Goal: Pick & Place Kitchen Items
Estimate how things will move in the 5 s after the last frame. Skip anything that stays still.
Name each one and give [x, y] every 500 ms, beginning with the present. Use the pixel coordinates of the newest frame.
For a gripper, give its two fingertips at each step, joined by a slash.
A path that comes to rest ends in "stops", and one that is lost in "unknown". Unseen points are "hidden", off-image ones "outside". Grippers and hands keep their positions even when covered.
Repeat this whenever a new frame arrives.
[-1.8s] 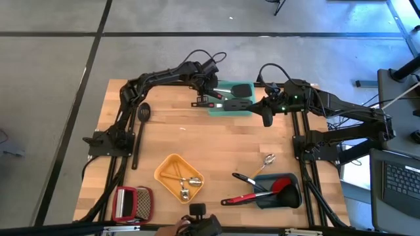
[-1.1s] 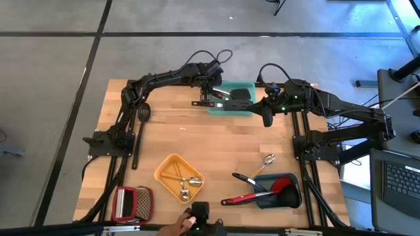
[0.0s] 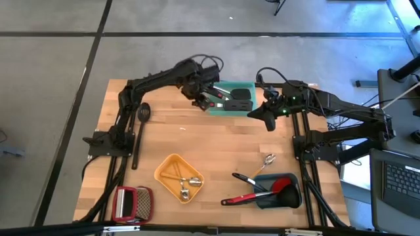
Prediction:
black slotted spoon: [141, 133] [141, 133] [141, 133] [141, 133] [141, 133] [141, 133] [144, 133] [155, 130] [174, 123] [188, 136] [203, 146]
robot's left gripper: [191, 99]/[197, 104] [179, 128]/[184, 131] [151, 127]/[156, 128] [140, 131]/[148, 132] [138, 130]/[147, 132] [139, 133]/[148, 134] [144, 134]/[147, 134] [153, 131]/[155, 132] [175, 121]/[177, 122] [192, 138]/[193, 140] [203, 150]/[203, 153]
robot's right gripper: [247, 116]/[247, 116] [248, 118]/[248, 118] [246, 115]/[246, 115] [247, 120]/[247, 120] [247, 120]/[247, 120] [247, 120]/[247, 120] [247, 121]/[247, 120] [249, 123]/[249, 123] [256, 130]/[256, 130] [266, 143]/[266, 143] [272, 150]/[272, 150]

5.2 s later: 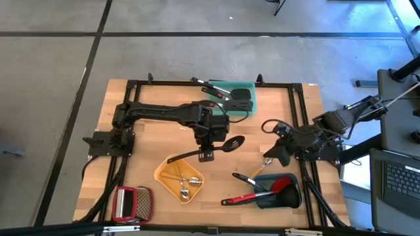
black slotted spoon: [209, 148] [208, 149] [207, 149] [206, 147] [205, 142] [207, 144] [210, 148] [215, 149] [223, 146] [228, 143] [229, 142]
robot's left gripper: [209, 151]/[209, 153] [207, 150]/[207, 153] [207, 150]/[207, 153] [206, 147]/[206, 150] [205, 142]/[204, 145] [205, 142]/[205, 145] [205, 143]/[204, 146] [202, 142]/[201, 150] [203, 139]/[201, 148] [202, 138]/[201, 146] [204, 136]/[202, 144]
robot's right gripper: [265, 156]/[265, 156] [246, 160]/[246, 159] [240, 163]/[240, 156] [246, 159]/[250, 155] [240, 143]/[246, 144] [230, 145]/[235, 146] [232, 145]/[233, 145] [238, 148]/[238, 148] [249, 141]/[250, 141] [258, 145]/[258, 145] [261, 144]/[262, 144]

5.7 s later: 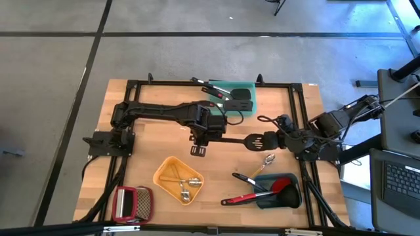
black slotted spoon: [232, 140] [220, 145] [218, 149] [221, 148] [222, 149] [224, 145] [234, 149] [241, 173] [256, 179] [261, 181] [261, 183]
robot's left gripper: [205, 137]/[204, 141] [192, 142]/[191, 146] [190, 149]/[189, 153] [191, 150]/[191, 153] [193, 150]/[193, 154] [195, 140]/[195, 144] [210, 129]/[210, 139] [224, 115]/[226, 125] [224, 112]/[227, 122] [223, 105]/[226, 114] [220, 104]/[224, 113]
robot's right gripper: [262, 143]/[262, 143] [267, 148]/[269, 145] [242, 150]/[244, 142] [224, 153]/[225, 142] [227, 156]/[227, 147] [229, 152]/[229, 149] [235, 162]/[235, 159] [244, 173]/[244, 172] [255, 181]/[256, 180] [264, 182]/[264, 181] [265, 181]/[266, 180]

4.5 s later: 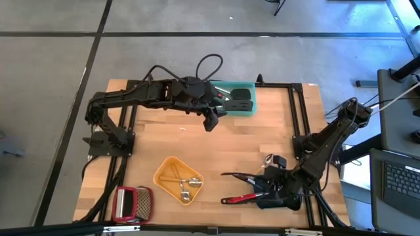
black slotted spoon: [261, 181] [261, 183] [261, 183] [261, 184] [261, 184] [261, 185] [261, 185] [261, 185] [261, 186] [261, 189] [261, 190]
robot's left gripper: [223, 105]/[226, 114] [220, 104]/[224, 113] [220, 104]/[223, 112] [219, 104]/[223, 112] [219, 104]/[223, 112] [214, 140]/[217, 146] [227, 183]/[231, 182] [217, 194]/[220, 190] [223, 188]/[226, 185] [223, 187]/[227, 184] [224, 182]/[228, 180]
robot's right gripper: [264, 182]/[264, 181] [265, 181]/[266, 180] [266, 182]/[266, 181] [267, 183]/[267, 181] [268, 183]/[268, 182] [269, 185]/[269, 182] [270, 185]/[270, 182] [269, 183]/[269, 180] [269, 183]/[269, 180] [271, 189]/[271, 180] [272, 190]/[272, 181]

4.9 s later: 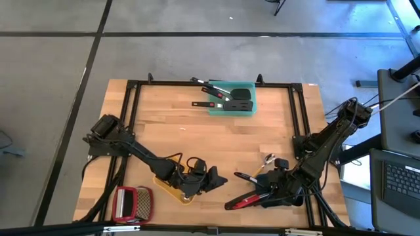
metal spoon with wooden handle: [262, 168] [262, 168] [262, 168] [262, 168] [262, 168] [262, 168] [262, 168] [262, 167] [259, 163] [255, 159] [251, 154]
robot's left gripper: [224, 183]/[228, 180] [224, 182]/[228, 179] [227, 176]/[230, 175] [230, 169]/[234, 168] [236, 157]/[239, 158] [236, 143]/[239, 144] [235, 143]/[238, 145] [235, 143]/[238, 145] [235, 145]/[238, 147] [235, 148]/[236, 151] [227, 146]/[228, 152]
robot's right gripper: [272, 190]/[272, 180] [272, 192]/[271, 182] [276, 182]/[276, 172] [277, 168]/[278, 158] [275, 149]/[279, 143] [275, 155]/[280, 149] [270, 159]/[275, 154] [269, 159]/[273, 154] [267, 161]/[273, 157] [266, 161]/[273, 158] [260, 154]/[267, 153]

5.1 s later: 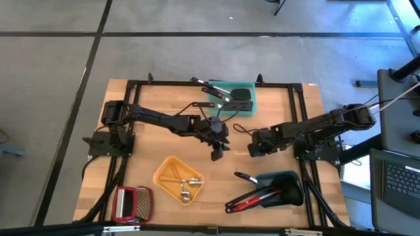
metal spoon with wooden handle: [250, 153] [245, 154] [241, 156] [238, 155] [238, 155] [238, 155] [239, 155] [241, 156] [246, 156] [251, 157] [253, 157]
robot's left gripper: [229, 144]/[230, 150] [231, 136]/[231, 142] [230, 148]/[230, 154] [232, 153]/[233, 159] [230, 158]/[231, 164] [230, 156]/[231, 162] [230, 153]/[231, 159] [230, 154]/[231, 159] [234, 152]/[236, 157] [245, 156]/[247, 160] [241, 151]/[246, 155]
robot's right gripper: [258, 154]/[265, 152] [249, 149]/[256, 148] [247, 148]/[253, 147] [247, 148]/[253, 147] [247, 148]/[253, 147] [248, 148]/[254, 147] [252, 151]/[255, 150] [256, 148]/[258, 147] [256, 145]/[257, 145] [256, 145]/[256, 145] [254, 141]/[254, 141]

